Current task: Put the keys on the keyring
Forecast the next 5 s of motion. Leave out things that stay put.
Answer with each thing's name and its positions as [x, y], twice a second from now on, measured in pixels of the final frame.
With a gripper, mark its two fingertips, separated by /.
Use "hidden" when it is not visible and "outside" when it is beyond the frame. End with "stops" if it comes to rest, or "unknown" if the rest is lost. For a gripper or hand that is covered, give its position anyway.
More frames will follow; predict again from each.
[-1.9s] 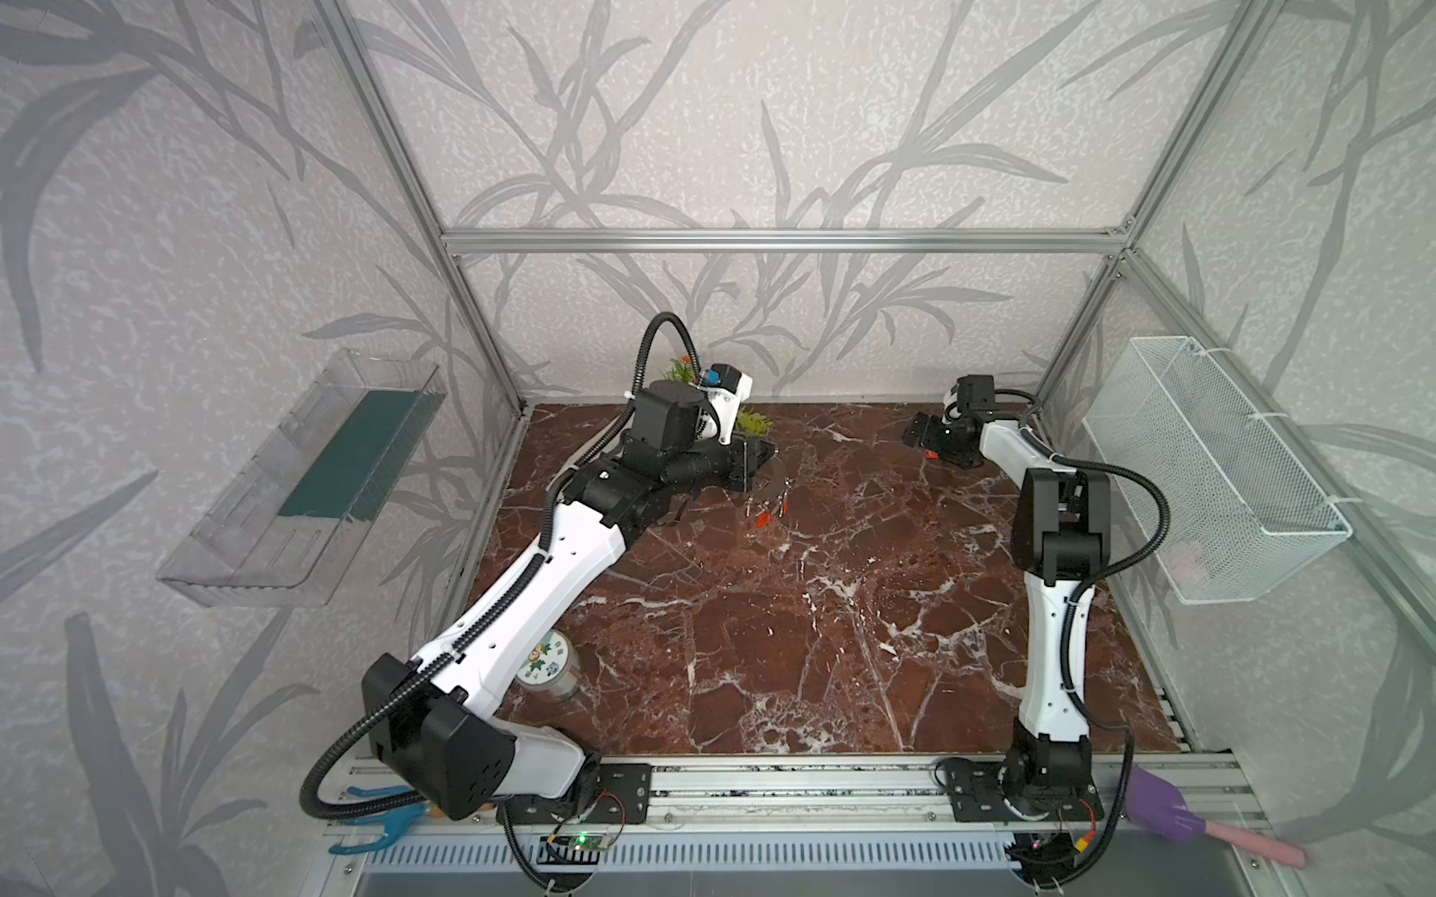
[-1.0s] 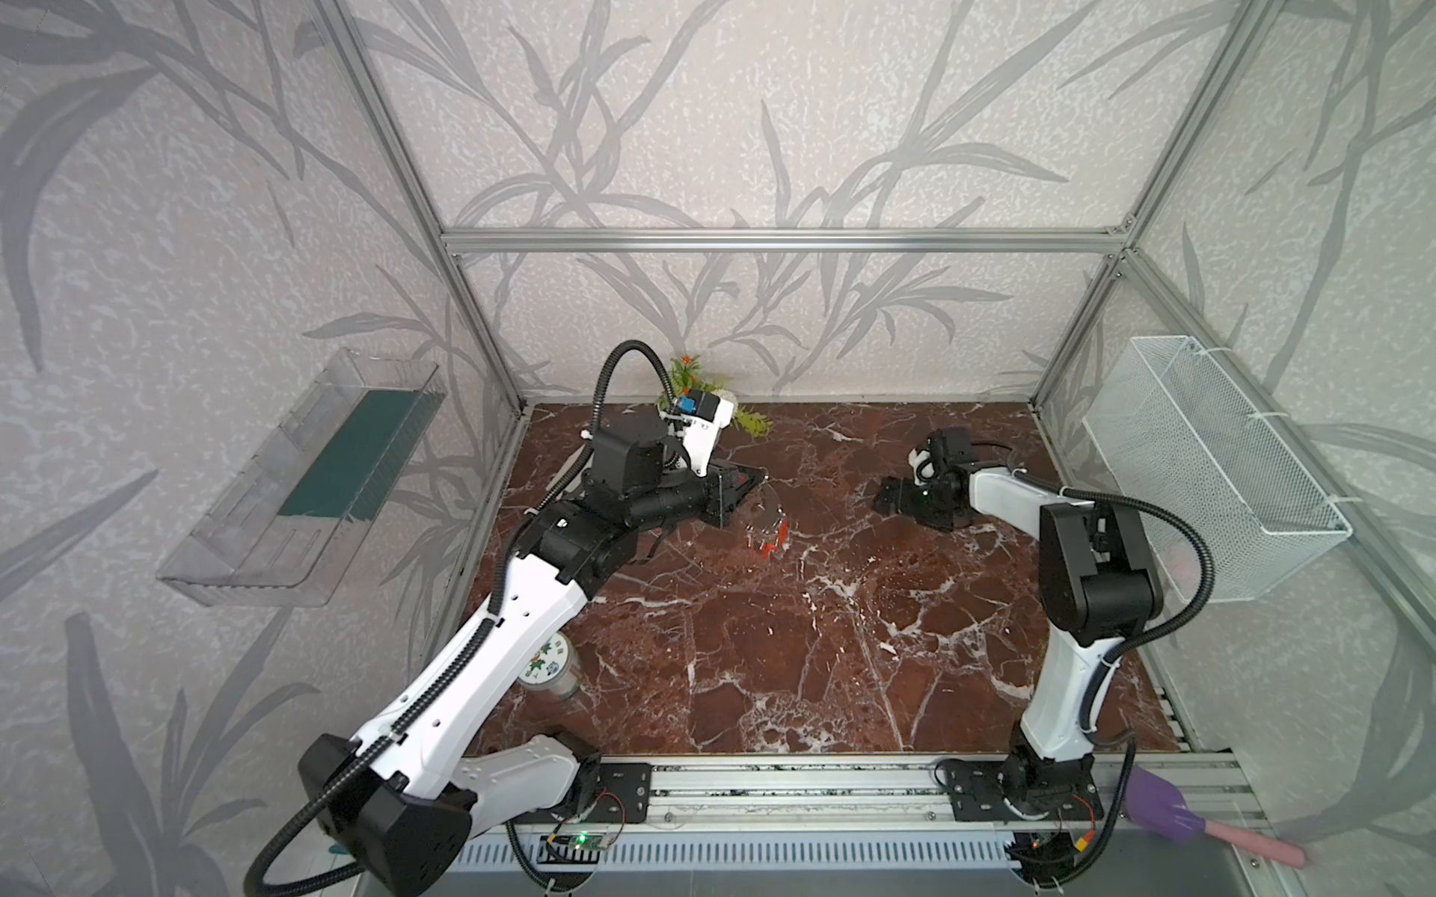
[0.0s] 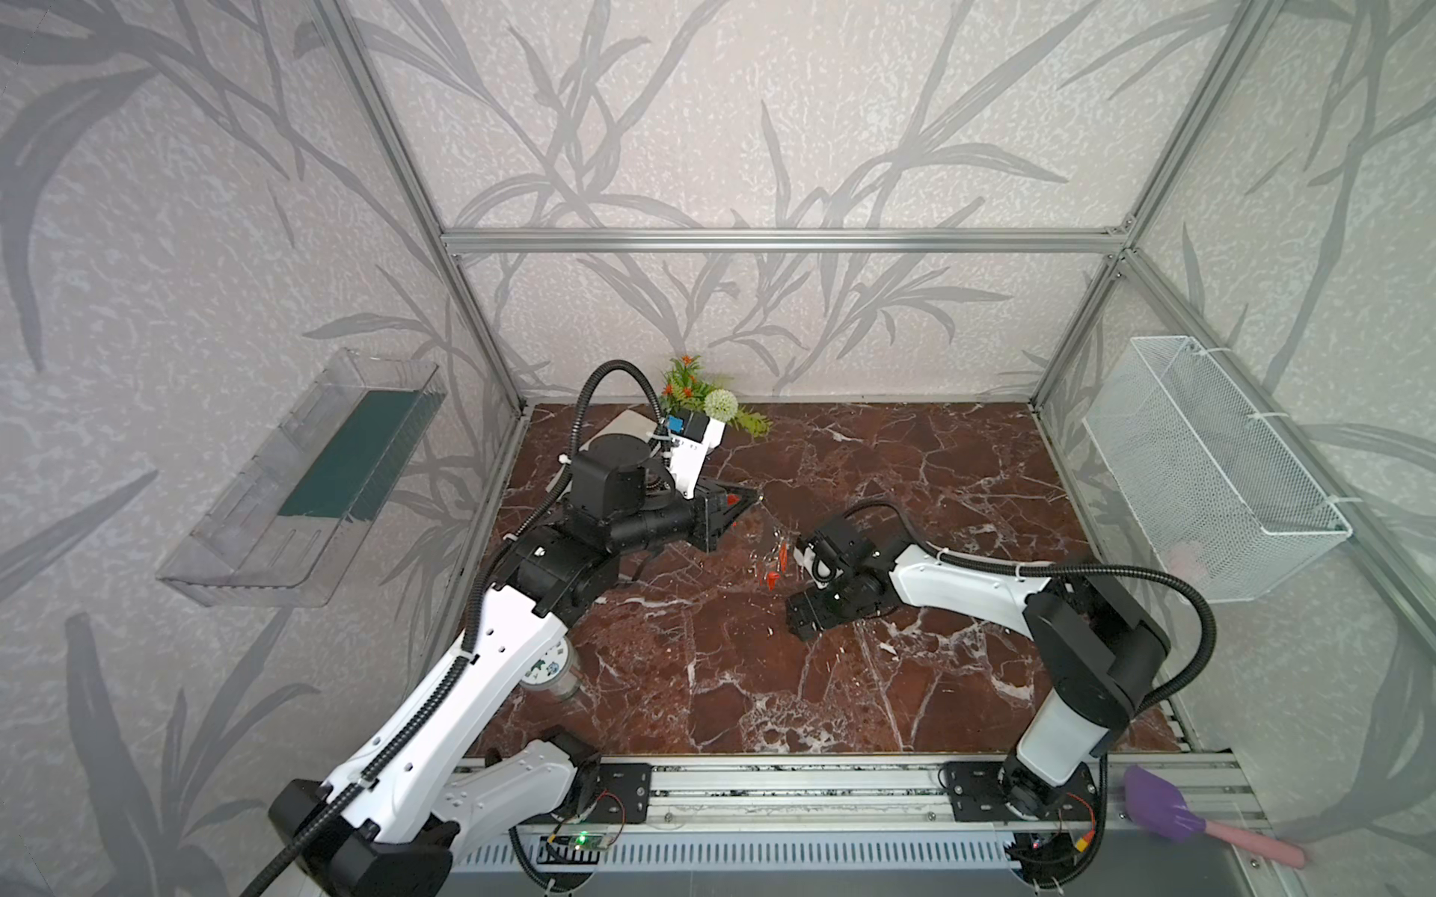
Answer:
red-headed key: hidden [841, 599] hidden hidden hidden hidden hidden hidden [845, 654] [835, 641] hidden
robot's right gripper: [789, 626]/[834, 610] [804, 594]/[854, 583] [827, 615]/[850, 608] [833, 610]/[846, 607] [837, 609]/[846, 607] [844, 603]/[844, 603] [851, 580]/[851, 580] [867, 641]/[867, 641] [855, 662]/[855, 662] [844, 639]/[844, 639] [838, 625]/[838, 625]

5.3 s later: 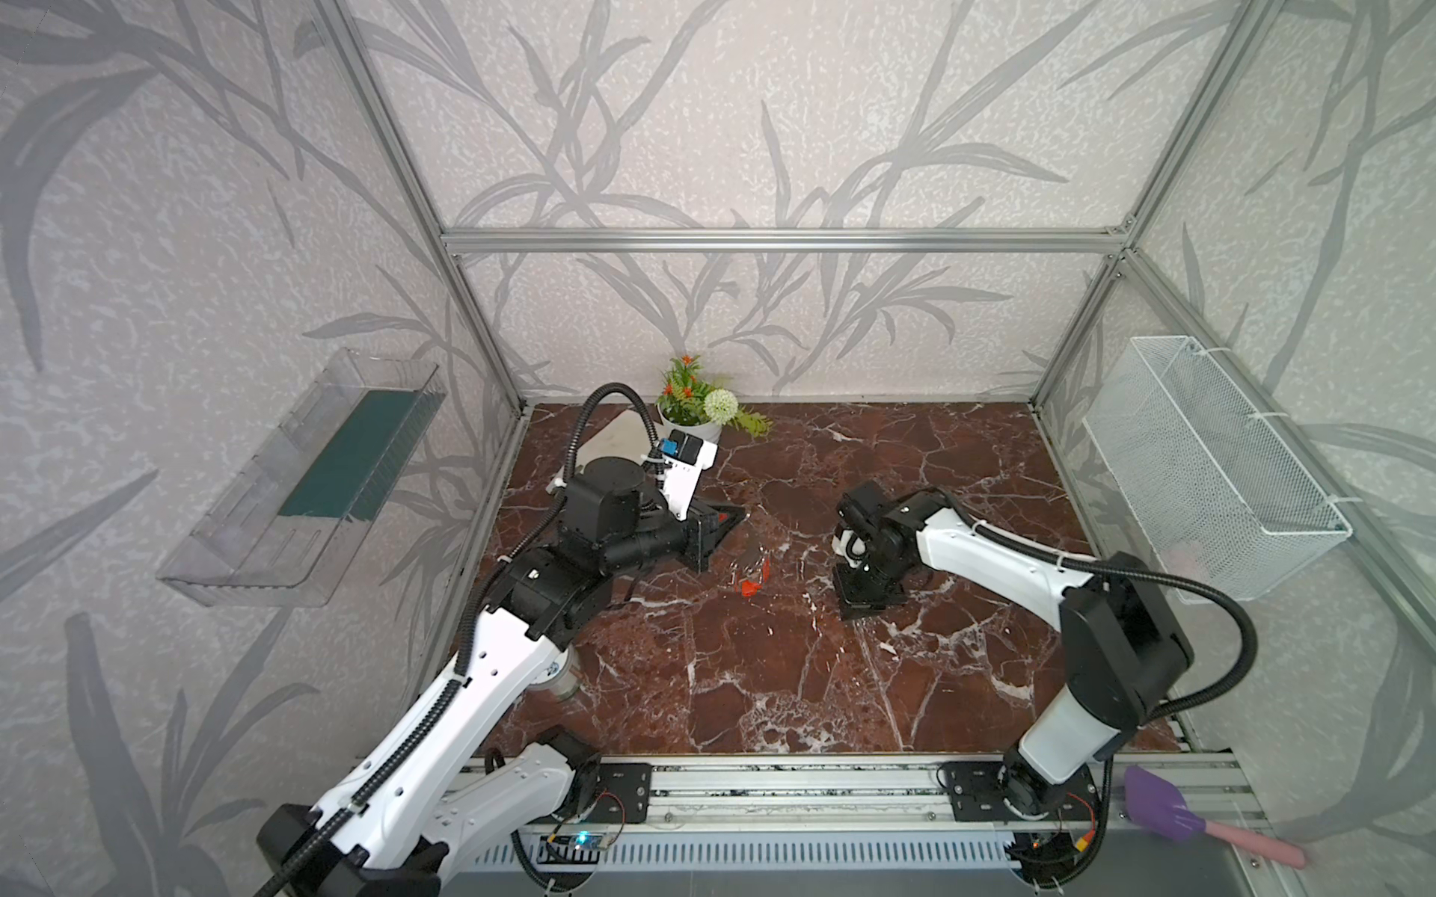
robot's left gripper: [744, 513]/[744, 513] [751, 511]/[752, 511] [752, 511]/[752, 511] [749, 512]/[750, 512] [747, 516]/[747, 516] [744, 504]/[744, 504] [746, 512]/[746, 512] [745, 507]/[745, 507] [743, 493]/[744, 493] stops
robot's right gripper: [842, 617]/[842, 617] [864, 660]/[864, 660] [861, 670]/[861, 670] [853, 652]/[853, 652] [840, 632]/[840, 632] [831, 620]/[841, 620] [827, 599]/[853, 598] [827, 606]/[849, 602] [827, 625]/[841, 622] stops

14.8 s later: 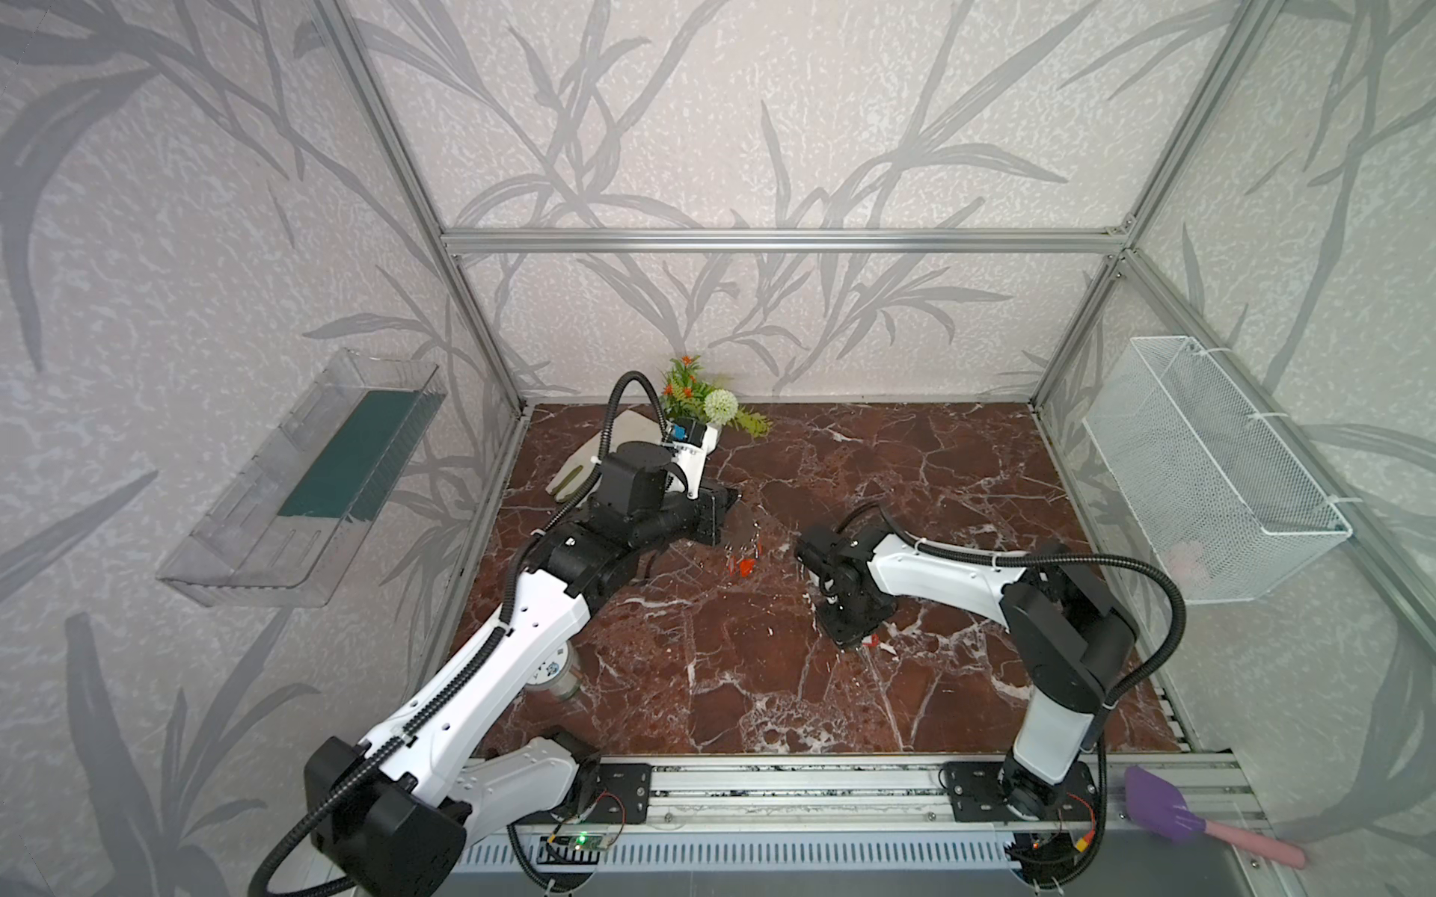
large metal keyring with red tags: [743, 538] [744, 536] [751, 539] [761, 540] [772, 543] [767, 525] [774, 541] [779, 542] [779, 541] [783, 545] [785, 531]
red-headed key: [864, 637] [868, 637] hidden hidden [803, 538] [799, 520] [792, 513] [792, 500] [792, 501] [790, 505] [797, 545]
robot's left gripper: [737, 494]/[737, 494] [738, 494]/[738, 494] [741, 496]/[741, 496] [752, 496]/[752, 496] [764, 496]/[764, 496] [765, 481]/[765, 481] [767, 495]/[767, 495] [777, 500]/[777, 500] [780, 499]/[780, 499] [779, 496]/[779, 496] [786, 485]/[786, 486]
robot's right gripper: [847, 636]/[850, 635] [849, 634]/[849, 634] [842, 605]/[842, 605] [825, 567]/[825, 567] [815, 536]/[815, 536] [805, 516]/[805, 516] [797, 499]/[797, 499] [789, 499]/[789, 499] [789, 500]/[789, 500] [786, 511]/[786, 511] [792, 521]/[799, 506]

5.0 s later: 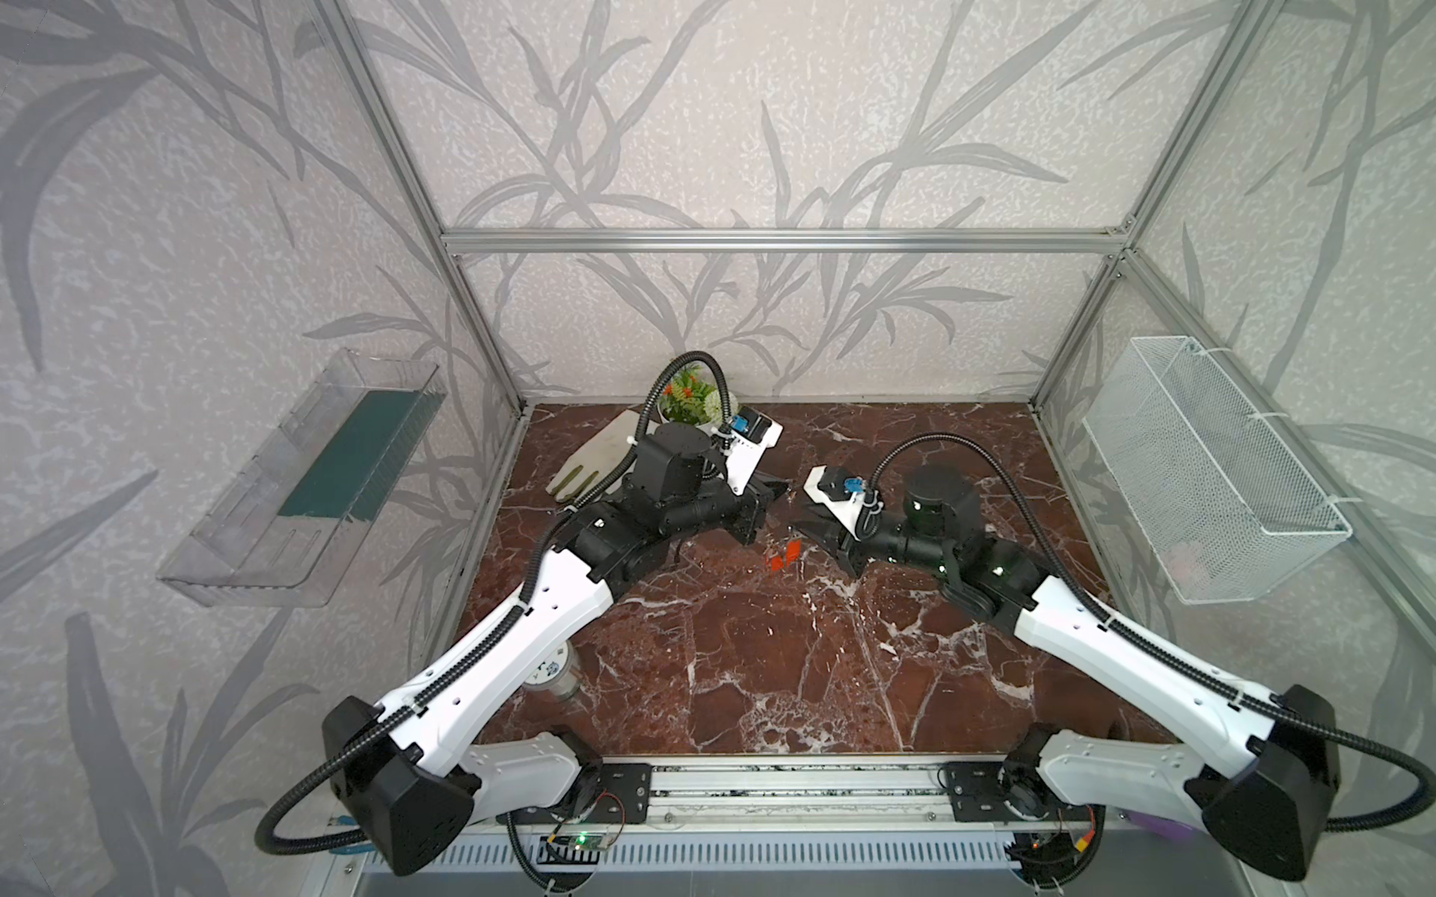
large metal keyring with red tags: [785, 531] [790, 514] [805, 515] [801, 512] [806, 516] [801, 516] [801, 516] [792, 554] [799, 559] [795, 560] [787, 559]
red-headed key: [797, 545] [783, 538] [817, 534] [814, 525] [821, 518] [812, 488] [810, 485] [801, 523] stops
robot's left gripper: [786, 485]/[786, 486] [789, 462]/[789, 462] [801, 465]/[801, 465] [802, 461]/[802, 461] [802, 461]/[802, 461] [801, 460]/[801, 460] [780, 455]/[784, 457] [782, 488]/[786, 491] [787, 512]/[791, 514] [796, 518]/[799, 520] [784, 502]/[788, 504]
robot's right gripper: [792, 521]/[800, 506] [840, 478]/[851, 470] [827, 455]/[829, 452] [817, 463]/[817, 460] [810, 465]/[810, 464] [807, 464]/[807, 464] [806, 479]/[806, 479] [798, 509]/[798, 509] stops

